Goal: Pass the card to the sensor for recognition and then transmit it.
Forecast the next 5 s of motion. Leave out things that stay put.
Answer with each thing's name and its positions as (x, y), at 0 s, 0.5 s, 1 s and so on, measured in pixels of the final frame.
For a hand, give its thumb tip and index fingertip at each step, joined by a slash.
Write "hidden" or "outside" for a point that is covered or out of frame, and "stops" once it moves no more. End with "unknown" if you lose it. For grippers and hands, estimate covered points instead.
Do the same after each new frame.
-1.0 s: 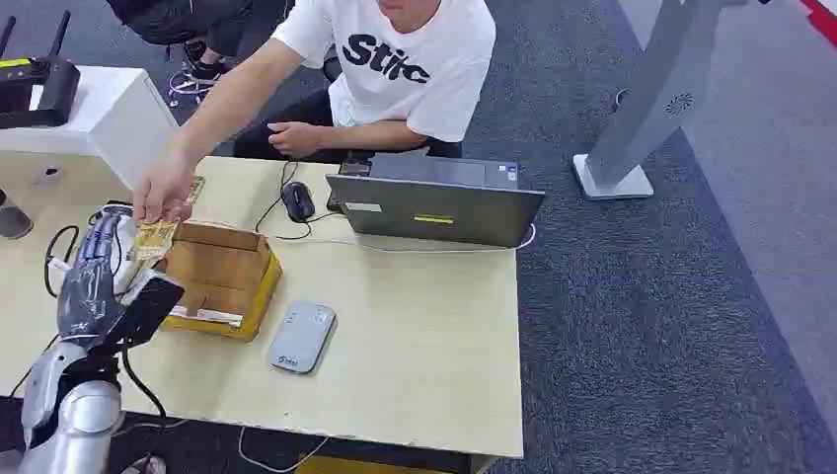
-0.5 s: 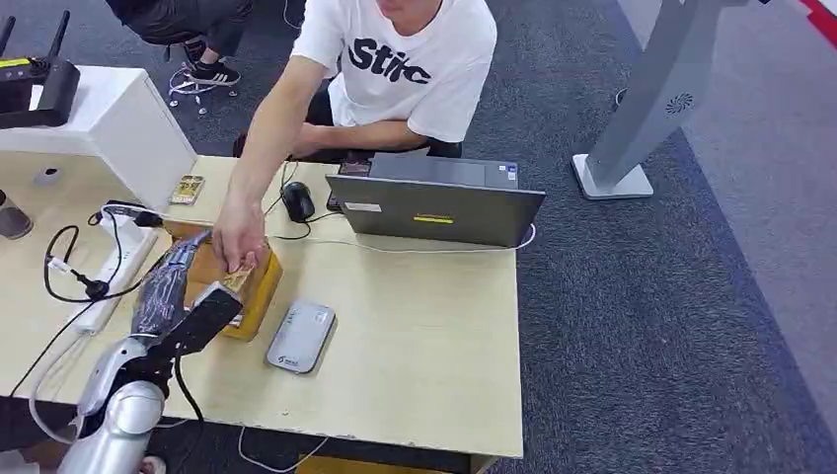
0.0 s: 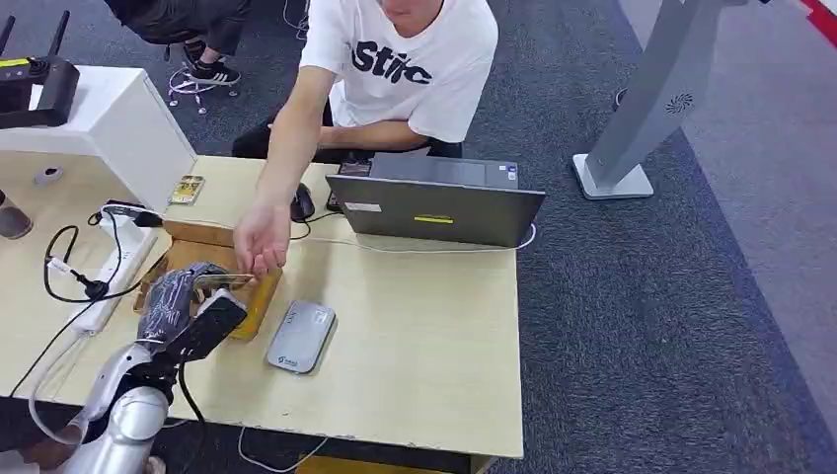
yellow printed card: (228, 279) (239, 290) (276, 311) (280, 316) (277, 305) (236, 240) (186, 202) (218, 191) (251, 180) (261, 178) hidden
robot hand: (217, 289)/(229, 272) (231, 299)/(239, 283) (269, 319)/(277, 303) (274, 323)/(280, 306) (271, 312)/(274, 294) (229, 246)/(228, 227) (169, 217)/(174, 197) (156, 251)/(166, 213) (144, 284)/(158, 229) (75, 328)/(107, 258) (132, 336)/(145, 257)
human hand on the left: (242, 266)/(256, 276) (426, 140)/(441, 150) (430, 160)/(454, 165) (429, 162)/(453, 167) (428, 164)/(453, 170) (377, 169)/(398, 178) (170, 177)/(176, 189) (207, 173)/(215, 181) (244, 168)/(254, 172) (257, 171)/(251, 178) (253, 216)/(233, 224)

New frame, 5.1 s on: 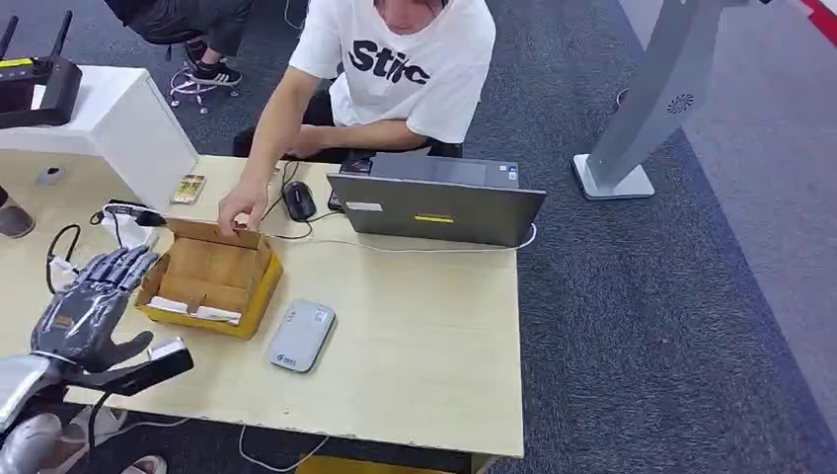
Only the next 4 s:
yellow printed card: (191, 312) (189, 320) (187, 326) (192, 328) (186, 309) (151, 259) (168, 224) (218, 198) (268, 172)
yellow cardboard box: (209, 279) (205, 287) (201, 294) stops
robot hand: (150, 335)/(158, 255) (174, 342)/(181, 265) (194, 347)/(199, 273) (197, 343)/(201, 293) (179, 316)/(185, 302) (133, 267)/(141, 254) (117, 272)/(101, 245) (120, 314)/(63, 263) (123, 355)/(26, 280)
human hand on the left: (251, 227)/(229, 236) (247, 236)/(223, 244) (243, 244)/(218, 250) (243, 245)/(216, 251) (211, 239)/(195, 247) (131, 223)/(142, 236) (133, 206)/(151, 219) (190, 188)/(203, 197) (246, 170)/(255, 175)

